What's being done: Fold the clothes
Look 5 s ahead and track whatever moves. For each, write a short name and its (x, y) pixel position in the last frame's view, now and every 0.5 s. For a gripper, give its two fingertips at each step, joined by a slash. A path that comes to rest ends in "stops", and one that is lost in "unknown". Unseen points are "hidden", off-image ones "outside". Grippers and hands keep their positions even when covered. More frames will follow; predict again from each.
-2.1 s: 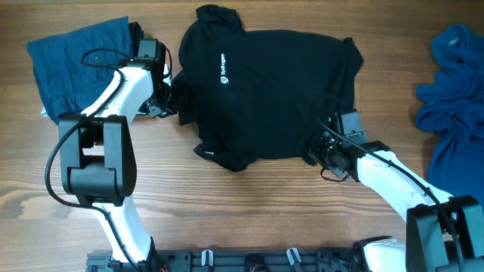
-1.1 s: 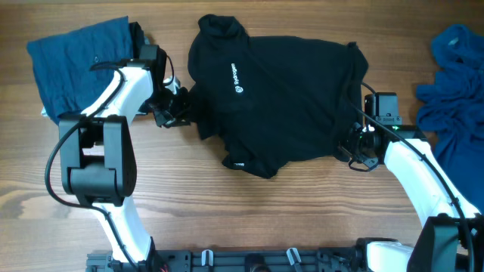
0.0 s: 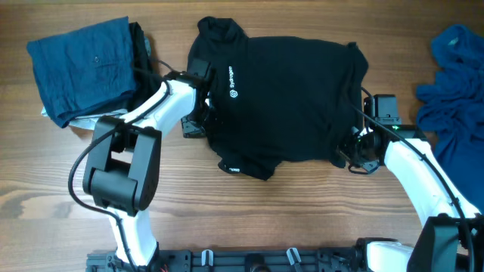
black polo shirt: (275, 98) (274, 100) (272, 100) (273, 101) (274, 103) (275, 105) (274, 108) (272, 110) (272, 110) (271, 111) (268, 115)
robot's left gripper: (210, 132)/(211, 132) (197, 127)/(198, 127) (194, 127)/(195, 127) (194, 127)/(195, 126) (194, 127)/(195, 127) (191, 129)/(191, 129) (184, 131)/(184, 131) (159, 104)/(161, 103) (192, 162)/(192, 162) (198, 165)/(198, 165) (178, 193)/(178, 193)
robot's right gripper: (345, 154)/(345, 154) (342, 152)/(349, 157) (326, 158)/(339, 172) (333, 159)/(333, 159) (371, 155)/(371, 155) (393, 156)/(394, 156) (410, 120)/(418, 127) (386, 92)/(419, 109) stops

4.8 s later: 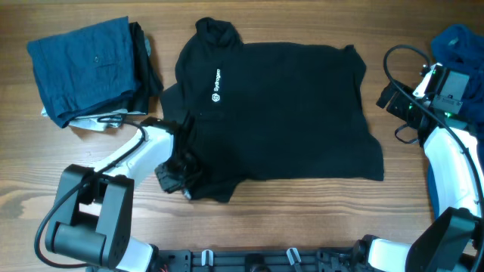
robot's left gripper: (188, 188)/(188, 188) (177, 169)/(177, 169) (200, 54)/(200, 54) (196, 65)/(196, 65) (195, 71)/(195, 71) (184, 37)/(184, 37) (190, 59)/(190, 59) (191, 65)/(191, 65) (191, 69)/(191, 69) stops
robot's right gripper: (386, 92)/(419, 109) (386, 92)/(419, 109) (385, 92)/(419, 109) (385, 92)/(419, 109) (386, 89)/(420, 106) (386, 67)/(393, 69) (360, 40)/(360, 40) (358, 49)/(358, 49) (347, 62)/(348, 62) (356, 51)/(356, 51) (351, 55)/(351, 55)

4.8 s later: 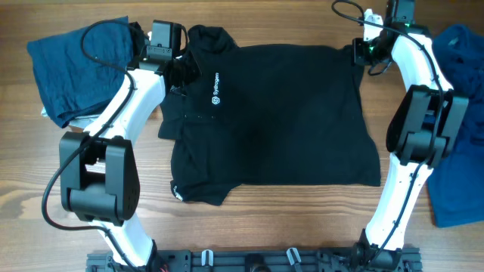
robot's left gripper: (191, 70)/(191, 70) (190, 73)/(191, 73) (190, 73)/(191, 73) (190, 73)/(191, 73) (190, 74)/(191, 73) (187, 75)/(189, 74) (187, 73)/(189, 72) (198, 51)/(198, 51) (207, 58)/(207, 58) (200, 59)/(200, 59) (192, 52)/(192, 52)
robot's right gripper: (352, 57)/(352, 57) (354, 51)/(354, 51) (350, 65)/(350, 65) (339, 65)/(355, 65) (344, 71)/(351, 73) (358, 55)/(358, 55) (373, 53)/(397, 57) (363, 40)/(380, 43) (355, 44)/(364, 46) (350, 57)/(350, 57) (363, 49)/(372, 51)

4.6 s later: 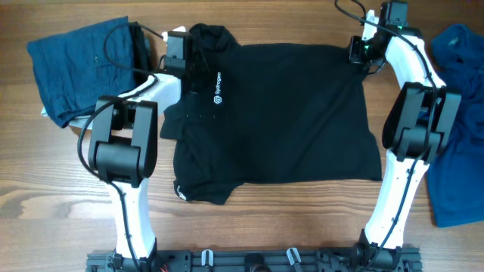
black polo shirt: (269, 115) (272, 113) (275, 111) (277, 110) (277, 110) (277, 110) (277, 110) (277, 108) (277, 103) (277, 100) (277, 95)
robot's left gripper: (197, 61)/(197, 61) (191, 45)/(191, 45) (168, 49)/(168, 49) (180, 102)/(180, 102) (176, 120)/(176, 120) (171, 154)/(181, 148) (185, 181)/(194, 176) (186, 179)/(186, 179) (169, 164)/(169, 164) (166, 141)/(166, 141) (163, 142)/(164, 142)
robot's right gripper: (351, 57)/(351, 57) (361, 46)/(377, 49) (392, 64)/(417, 76) (370, 139)/(391, 152) (372, 159)/(391, 177) (375, 161)/(384, 170) (375, 161)/(385, 170) (380, 170)/(381, 171) (393, 159)/(394, 159) (400, 153)/(400, 154) (399, 156)/(400, 156)

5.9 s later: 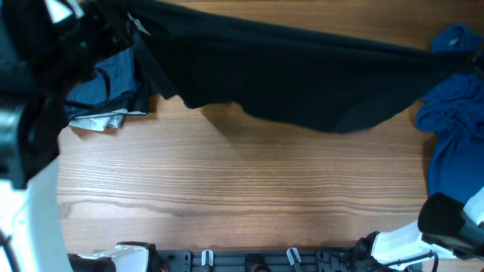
black polo shirt: (286, 70) (283, 94) (282, 119) (286, 109) (288, 98) stops
robot's left gripper: (119, 3)/(119, 3) (50, 47)/(50, 47) (45, 90)/(45, 89) (167, 19)/(167, 19) (186, 11)/(205, 1) (153, 32)/(157, 30) (180, 86)/(180, 85) (185, 74)/(185, 74) (195, 138)/(207, 134) (192, 160)/(208, 151) (201, 171)/(217, 164)
robot's right gripper: (475, 59)/(475, 59) outside outside (435, 55)/(435, 55) (374, 29)/(397, 38) (380, 50)/(404, 59) (385, 82)/(408, 96) (416, 91)/(438, 106) (392, 138)/(409, 156) (386, 151)/(398, 164) (384, 148)/(398, 164)

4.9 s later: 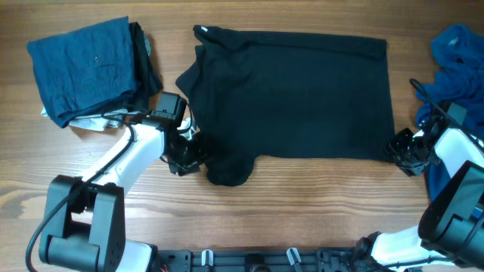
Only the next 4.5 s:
black polo shirt: (288, 98) (288, 98) (287, 100) (285, 105) (285, 100) (285, 93) (285, 88) (285, 88) (284, 88) (280, 86)
robot's left gripper: (201, 168)/(217, 160) (207, 171)/(223, 165) (205, 172)/(205, 172) (200, 176)/(200, 176) (197, 115)/(197, 115) (205, 101)/(205, 101) (195, 93)/(210, 89) (178, 80)/(184, 78) (152, 88)/(154, 87) (152, 91)/(154, 89)
robot's right gripper: (386, 150)/(398, 164) (390, 156)/(392, 158) (397, 153)/(397, 153) (401, 152)/(401, 152) (402, 114)/(402, 114) (383, 106)/(387, 109) (375, 89)/(394, 98) (355, 78)/(371, 78) (321, 106)/(321, 106) (311, 91)/(315, 91)

